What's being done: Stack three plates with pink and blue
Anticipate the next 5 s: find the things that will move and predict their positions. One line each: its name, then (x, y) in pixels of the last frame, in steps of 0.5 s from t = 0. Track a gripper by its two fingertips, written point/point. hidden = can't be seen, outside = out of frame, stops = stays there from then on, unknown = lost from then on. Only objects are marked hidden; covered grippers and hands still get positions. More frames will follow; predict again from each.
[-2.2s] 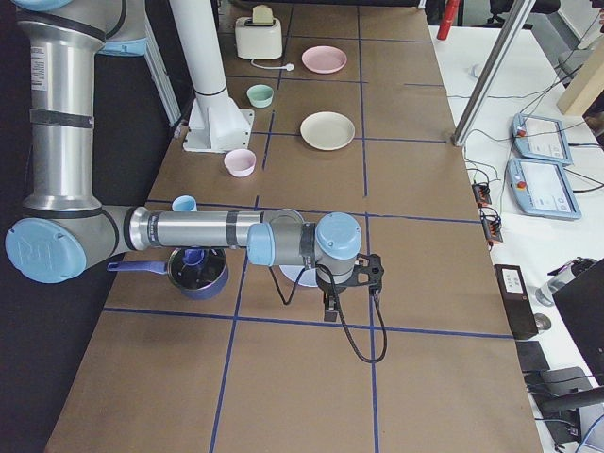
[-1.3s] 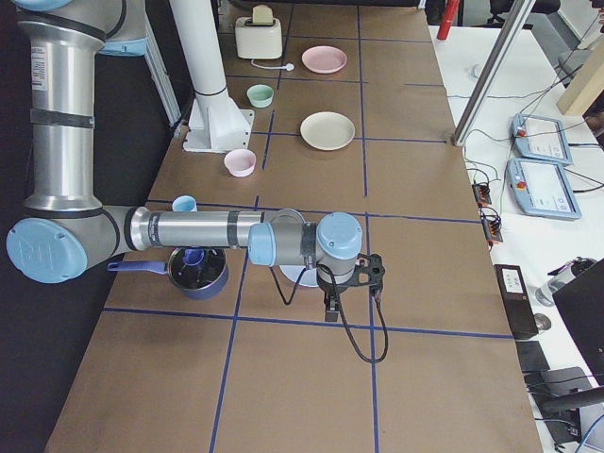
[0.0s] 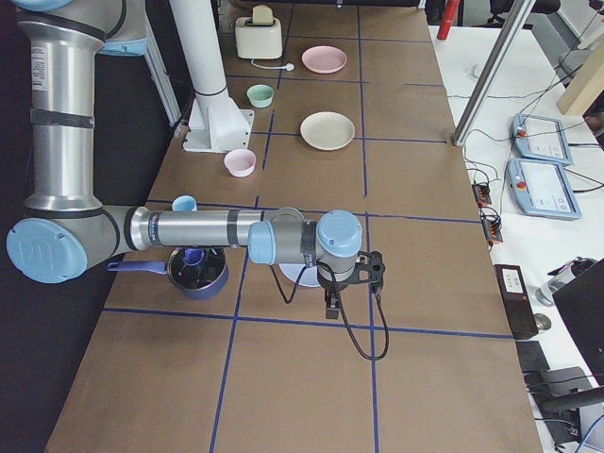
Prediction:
pink plate: (324, 59) (324, 59) (324, 59) (324, 59) (328, 57) (332, 54) (334, 61) (334, 82) (333, 103) (332, 120) (328, 129)
robot's left gripper: (335, 8)/(336, 14) (330, 27)/(332, 33) (326, 40)/(328, 47) (323, 46)/(325, 52) (322, 50)/(322, 52) (321, 45)/(321, 45) (335, 44)/(335, 44) (342, 67)/(343, 67) (328, 97)/(328, 98) (319, 105)/(320, 105) (314, 107)/(316, 108)

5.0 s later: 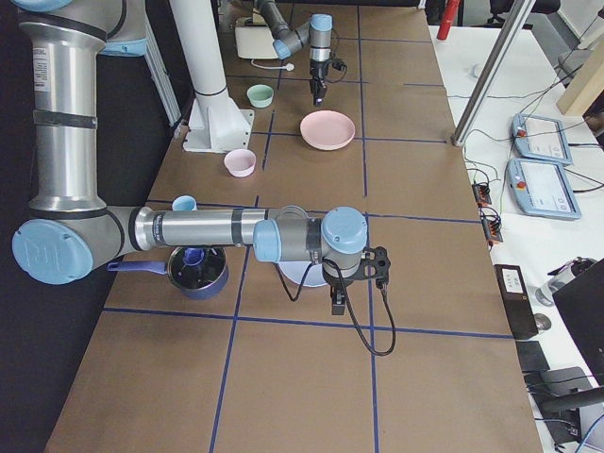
blue plate: (313, 256) (313, 256) (313, 256) (313, 256) (313, 256) (313, 256) (321, 242) (338, 210) (343, 159) (341, 137) (336, 134)
robot's left gripper: (314, 107)/(316, 108) (317, 92)/(324, 97) (318, 64)/(324, 72) (320, 40)/(323, 49) (323, 30)/(325, 39) (324, 28)/(326, 37) (325, 27)/(327, 36) (336, 14)/(334, 25) outside/(340, 7) stops
robot's right gripper: (336, 274)/(336, 307) (335, 273)/(335, 305) (330, 266)/(328, 296) (319, 271)/(316, 299) (312, 272)/(310, 298) (310, 285)/(309, 291) (313, 279)/(313, 281) (332, 242)/(332, 243) (343, 184)/(342, 186) (328, 156)/(328, 158) (319, 139)/(319, 141)

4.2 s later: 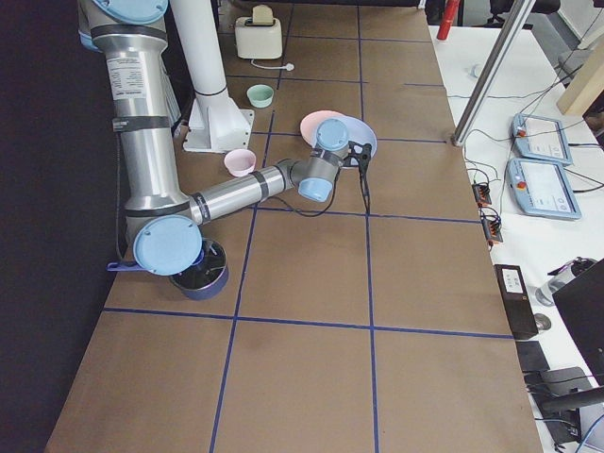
blue plate: (344, 140) (339, 136) (333, 132) (328, 129) stops
robot's right gripper: (338, 169)/(338, 170) (324, 149)/(324, 150) (318, 138)/(318, 139) (317, 137)/(317, 139) (321, 130)/(318, 144) (337, 137)/(334, 158) (335, 177)/(339, 200) (329, 229)/(336, 256) (319, 254)/(322, 284) (317, 278)/(317, 311) (314, 281)/(312, 314)

